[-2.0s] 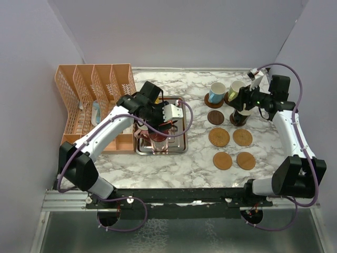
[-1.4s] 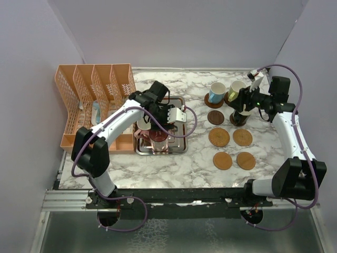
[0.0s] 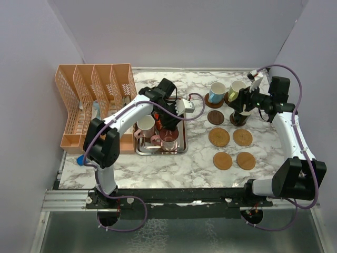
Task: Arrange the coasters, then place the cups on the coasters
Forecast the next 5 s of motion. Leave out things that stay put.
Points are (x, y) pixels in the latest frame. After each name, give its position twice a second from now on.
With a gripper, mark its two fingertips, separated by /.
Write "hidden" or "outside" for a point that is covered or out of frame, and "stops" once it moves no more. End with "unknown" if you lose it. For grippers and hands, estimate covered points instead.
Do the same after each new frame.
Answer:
pale pink mug with white interior: (145, 127) (145, 127) (145, 127) (145, 127) (145, 127) (144, 126) (146, 114) (169, 103) (190, 103) (195, 99) (198, 96)
robot's left gripper: (173, 126)/(175, 131) (156, 107)/(160, 115) (141, 109)/(146, 116) (141, 115)/(144, 119) (142, 118)/(144, 120) (142, 119)/(142, 119) (142, 105)/(142, 105) (166, 93)/(167, 93) (186, 95)/(186, 95) (187, 91)/(188, 92) (191, 92)/(192, 92)
robot's right gripper: (229, 104)/(236, 100) (229, 104)/(236, 100) (229, 104)/(236, 100) (229, 105)/(236, 101) (229, 105)/(236, 101) (228, 105)/(235, 101) (224, 105)/(231, 98) (215, 99)/(223, 93) (216, 103)/(224, 100) (204, 97)/(212, 93) (201, 92)/(209, 90)

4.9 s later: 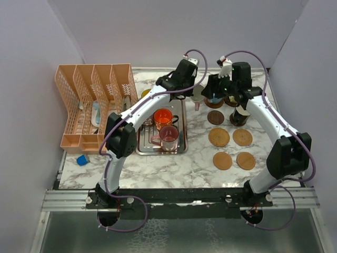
pale pink mug with white interior: (197, 95) (201, 98) (200, 98) (200, 98) (202, 103) (208, 108) (212, 109) (216, 109) stops
robot's left gripper: (189, 91)/(190, 91) (192, 93)/(193, 93) (192, 93)/(193, 93) (193, 92)/(194, 92) (195, 90)/(199, 91) (183, 89)/(193, 96) (174, 86)/(186, 97) stops
robot's right gripper: (201, 93)/(210, 90) (205, 91)/(208, 90) (206, 91)/(209, 90) (207, 92)/(208, 92) (208, 95)/(210, 95) (214, 104)/(216, 104) (222, 104)/(223, 104) (223, 107)/(225, 107) (227, 108)/(229, 109) stops

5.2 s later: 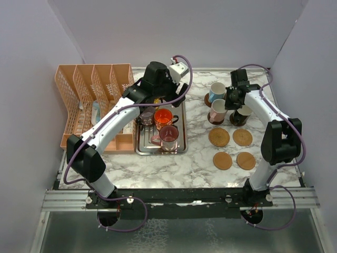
robot's left gripper: (173, 88)/(185, 98) (172, 88)/(184, 99) (172, 89)/(184, 100) (172, 90)/(184, 100) (171, 90)/(183, 100) (172, 90)/(184, 100) (172, 90)/(184, 100) (172, 90)/(184, 100) (172, 89)/(183, 100) (160, 84)/(172, 95) (151, 85)/(164, 99)
robot's right gripper: (226, 108)/(228, 109) (225, 108)/(227, 109) (226, 109)/(227, 109) (225, 107)/(227, 108) (225, 107)/(227, 107) (225, 107)/(228, 107) (226, 108)/(228, 108) (226, 106)/(229, 106) (226, 102)/(231, 103) (227, 87)/(241, 85) (217, 96)/(231, 88)

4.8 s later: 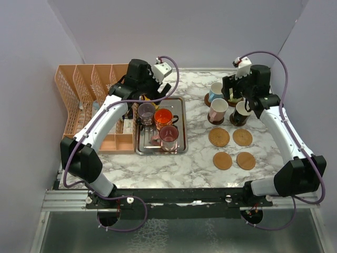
dark pink mug with maroon interior: (168, 138) (168, 138) (168, 138) (168, 138) (169, 137) (173, 133) (178, 127) (186, 111) (193, 94) (196, 92) (198, 93)
robot's left gripper: (152, 83)/(165, 96) (155, 95)/(165, 109) (165, 111)/(168, 125) (169, 121)/(170, 129) (171, 126)/(171, 130) (172, 128)/(173, 129) (180, 111)/(180, 113) (184, 85)/(185, 86) (185, 84)/(186, 85) (186, 85)/(188, 86) (189, 86)/(191, 86)
robot's right gripper: (222, 90)/(237, 84) (213, 105)/(224, 94) (212, 111)/(222, 100) (213, 111)/(223, 100) (213, 111)/(224, 101) (213, 110)/(224, 101) (215, 95)/(228, 87) (206, 82)/(217, 77) (199, 88)/(207, 84) (200, 87)/(204, 85) (203, 87)/(205, 87)

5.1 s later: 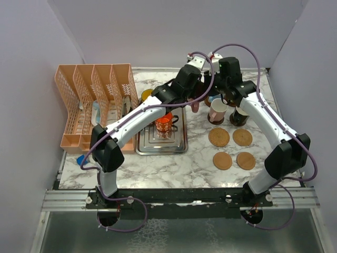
dark pink mug with maroon interior: (198, 94) (199, 104) (221, 113) (243, 123) (247, 131) stops
robot's left gripper: (190, 87)/(192, 87) (191, 87)/(200, 94) (185, 88)/(196, 105) (177, 84)/(187, 102) (175, 85)/(185, 104) (174, 87)/(184, 105) stops
robot's right gripper: (203, 89)/(205, 88) (206, 98)/(208, 97) (222, 100)/(224, 99) (255, 115)/(257, 115) (258, 128)/(260, 128) (260, 130)/(262, 130) (259, 132)/(261, 132) (259, 131)/(261, 132) stops

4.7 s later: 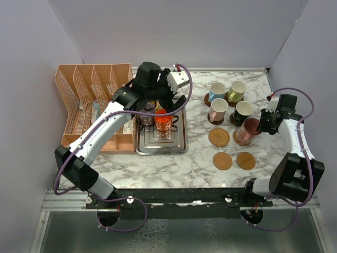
robot's left gripper: (174, 89)/(184, 107) (174, 90)/(184, 108) (174, 89)/(184, 108) (173, 90)/(183, 108) (173, 90)/(183, 108) (173, 90)/(183, 108) (173, 90)/(183, 108) (173, 90)/(183, 108) (173, 90)/(183, 108) (173, 90)/(183, 108) (167, 92)/(177, 110)
robot's right gripper: (258, 129)/(260, 129) (257, 130)/(259, 130) (257, 129)/(259, 130) (256, 128)/(259, 128) (256, 128)/(259, 129) (257, 130)/(259, 130) (258, 128)/(259, 128) (258, 128)/(260, 128) (258, 128)/(260, 128) (257, 127)/(261, 128) (258, 117)/(268, 117)

